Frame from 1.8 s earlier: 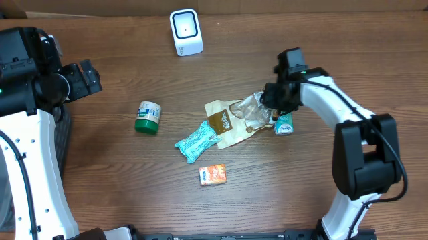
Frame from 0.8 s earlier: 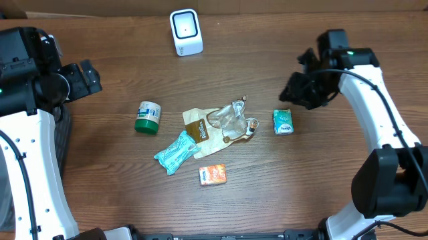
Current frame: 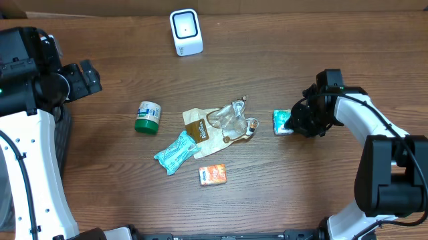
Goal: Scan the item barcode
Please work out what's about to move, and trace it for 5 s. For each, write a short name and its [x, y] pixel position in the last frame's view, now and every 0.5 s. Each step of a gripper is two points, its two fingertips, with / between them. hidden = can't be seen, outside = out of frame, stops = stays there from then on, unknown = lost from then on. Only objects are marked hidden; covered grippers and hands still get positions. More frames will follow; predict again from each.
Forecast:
small teal tissue pack: [283, 122] [283, 122] [281, 123] [274, 115] [267, 93] [268, 89] [261, 92] [233, 86] [216, 10] hidden hidden
robot's right gripper: [287, 128]/[294, 130] [286, 127]/[293, 130] [286, 128]/[286, 128] [281, 124]/[281, 124] [270, 101]/[270, 101] [271, 100]/[271, 100] [266, 102]/[266, 102] [246, 93]/[246, 93] [222, 13]/[222, 13] [194, 11]/[194, 11] [195, 21]/[195, 20]

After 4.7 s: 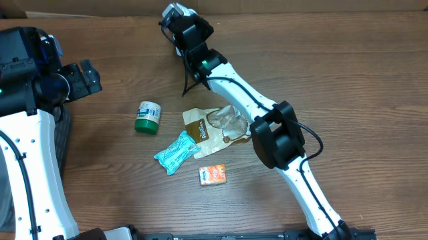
small teal tissue pack: hidden hidden [192, 7] [289, 49] [323, 91] [335, 115] [335, 119] stops
robot's right gripper: [195, 20]/[195, 20] [193, 27]/[193, 27] [215, 16]/[215, 16] [310, 57]/[310, 58] [339, 105]/[339, 105] [337, 117]/[346, 126] [317, 102]/[328, 108] [252, 106]/[253, 106] [211, 137]/[211, 137] [203, 155]/[203, 155] [211, 180]/[211, 180]

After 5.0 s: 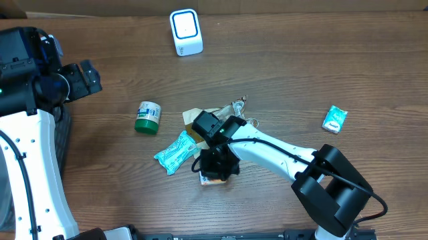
small orange tissue pack: [213, 175] [215, 177] [228, 164] [233, 159] [235, 160] [239, 160] [241, 159] [241, 160] [231, 146] [215, 122] [200, 98]
robot's right gripper: [211, 180]/[211, 180] [219, 183]/[220, 183] [235, 166]/[238, 165] [223, 143]/[223, 143] [222, 157]/[222, 157] [248, 163]/[248, 163] [253, 157]/[258, 158] [248, 168]/[254, 168] [247, 169]/[247, 169] [227, 144]/[227, 144] [207, 108]/[206, 108]

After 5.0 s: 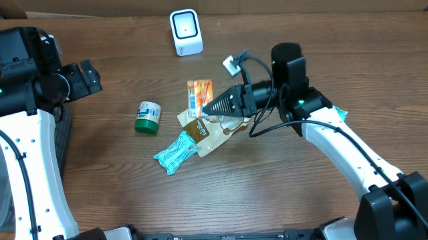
small orange tissue pack: [200, 98] [211, 87] [219, 78] [219, 78] [209, 85] [210, 96] [222, 107] [215, 78] [204, 40] [197, 28] [194, 29]
robot's right gripper: [207, 108]/[206, 108] [224, 92]/[224, 92] [225, 93]/[225, 93] [225, 93]/[225, 93] [215, 101]/[215, 101] [204, 103]/[204, 103] [222, 123]/[222, 124] [255, 39]/[255, 39] [214, 19]/[215, 19] [205, 32]/[205, 32] [200, 29]/[200, 29]

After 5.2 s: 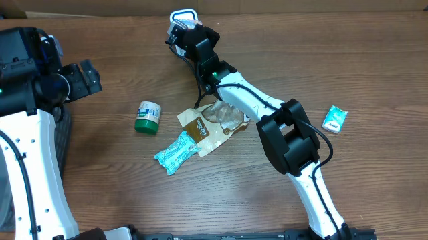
small orange tissue pack: [194, 29] hidden [241, 27] [322, 88] [318, 119] stops
beige pouch with clear window: [215, 122] [215, 122] [215, 122] [215, 122] [215, 122] [215, 122] [215, 122] [215, 122] [219, 120] [229, 117] [237, 114]
robot's right gripper: [200, 28]/[200, 28] [202, 33]/[202, 33] [263, 50]/[263, 50] [330, 104]/[330, 104] [315, 122]/[331, 131] [303, 103]/[318, 112] [221, 97]/[226, 99] [206, 130]/[210, 131] [233, 128]/[239, 130] [245, 109]/[253, 111] [251, 103]/[260, 105]

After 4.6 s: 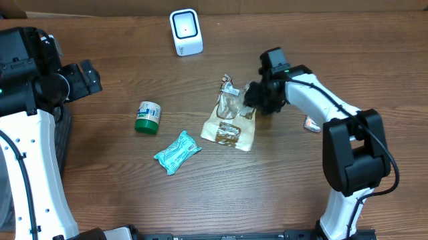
beige pouch with clear window: [231, 116] [238, 113] [242, 111] [242, 111] [242, 111] [244, 111] [251, 111] [254, 111] [254, 111] [252, 111] [249, 113]
robot's left gripper: [56, 93]/[94, 78] [56, 93]/[94, 78] [57, 87]/[94, 70] [149, 73]/[149, 73] [221, 100]/[221, 100] [231, 106]/[231, 106] [232, 115]/[232, 115] stops
robot's right gripper: [247, 103]/[256, 105] [250, 103]/[258, 105] [255, 97]/[266, 100] [281, 91]/[296, 97] [281, 94]/[295, 99] [281, 91]/[295, 96] [281, 91]/[295, 96] [276, 99]/[289, 104] [268, 109]/[281, 113] [257, 114]/[264, 117] [252, 118]/[252, 118]

